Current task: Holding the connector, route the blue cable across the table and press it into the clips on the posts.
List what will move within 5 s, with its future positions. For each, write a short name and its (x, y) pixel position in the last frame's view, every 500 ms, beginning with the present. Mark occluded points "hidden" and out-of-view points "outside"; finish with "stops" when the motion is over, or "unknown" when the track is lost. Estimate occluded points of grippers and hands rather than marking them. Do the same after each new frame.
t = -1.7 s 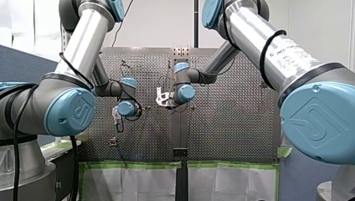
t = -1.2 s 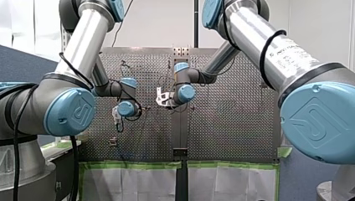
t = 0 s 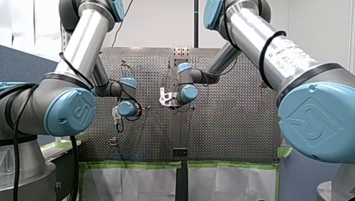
robot's left gripper: (140, 110) (140, 110) (140, 110) (140, 110) (140, 110) (137, 110) (136, 110) (134, 109) stops

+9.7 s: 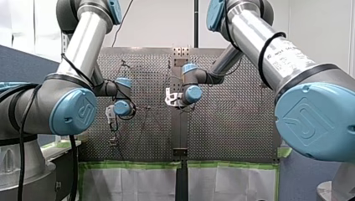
robot's left gripper: (132, 109) (132, 109) (132, 109) (132, 109) (132, 109) (132, 109) (139, 112) (139, 112) (139, 112) (134, 111) (122, 113)
robot's right gripper: (177, 105) (177, 105) (177, 105) (177, 105) (177, 105) (177, 105) (177, 105) (177, 105) (178, 121) (179, 120) (178, 104)

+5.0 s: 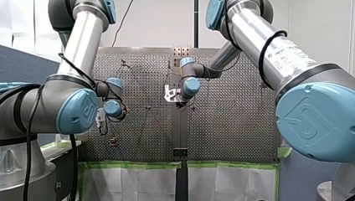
robot's left gripper: (122, 113) (126, 113) (133, 110) (138, 110) (145, 104) (155, 100) (157, 101) (158, 105) stops

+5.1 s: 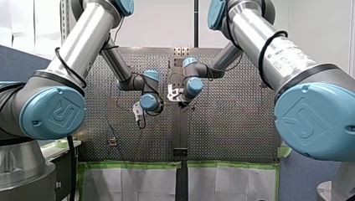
thin blue cable with connector: (137, 99) (138, 98) (138, 96) (139, 95) (140, 94) (140, 94) stops
robot's left gripper: (160, 107) (160, 96) (159, 84) (158, 67) (159, 58) (158, 63) (157, 65) (157, 66) (157, 69) (155, 73) (158, 69)
robot's right gripper: (180, 105) (181, 90) (183, 79) (185, 63) (187, 53) (187, 60) (189, 63) (193, 63) (196, 64) stops

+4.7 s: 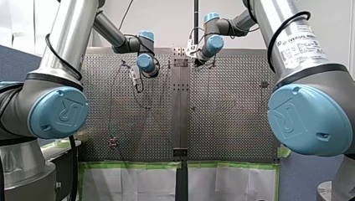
robot's left gripper: (155, 72) (160, 68) (163, 61) (176, 53) (180, 58) (181, 61) (185, 61) (182, 60) (180, 60) (179, 63) (179, 65)

